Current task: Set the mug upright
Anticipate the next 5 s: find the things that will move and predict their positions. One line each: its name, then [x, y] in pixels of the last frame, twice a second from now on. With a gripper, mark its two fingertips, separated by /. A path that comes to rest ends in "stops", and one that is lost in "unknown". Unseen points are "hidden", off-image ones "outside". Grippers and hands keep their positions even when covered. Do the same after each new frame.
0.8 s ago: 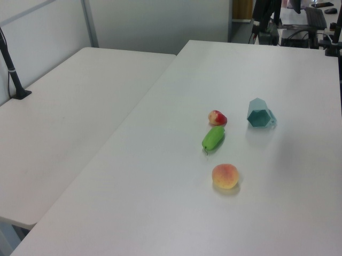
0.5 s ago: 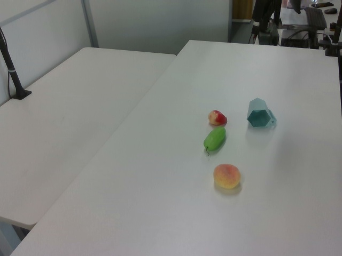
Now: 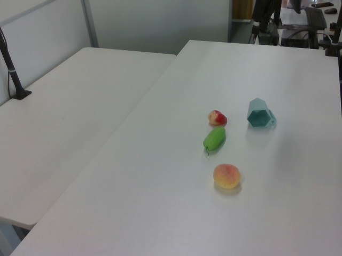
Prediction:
teal hexagonal mug: [260, 113] [260, 113] [260, 113] [260, 113] [260, 113] [260, 113] [260, 111] [260, 108] [261, 105] [257, 103] [253, 106]
gripper: [264, 29]/[256, 34] [262, 43]/[256, 50] [265, 68]/[262, 79] [264, 84]/[261, 101] [263, 85]/[262, 105] [263, 99]/[265, 120] [262, 92]/[263, 112] [262, 95]/[262, 101] [263, 96]/[263, 98] [257, 96]/[257, 98] [253, 105]/[253, 106]

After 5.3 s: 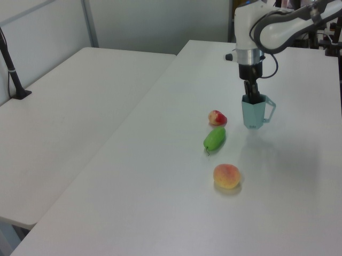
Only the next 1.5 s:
teal hexagonal mug: [256, 111] [251, 121] stops
gripper: [253, 110]/[254, 111] [248, 120]/[248, 121] [244, 112]/[248, 121] [246, 72]/[242, 82]

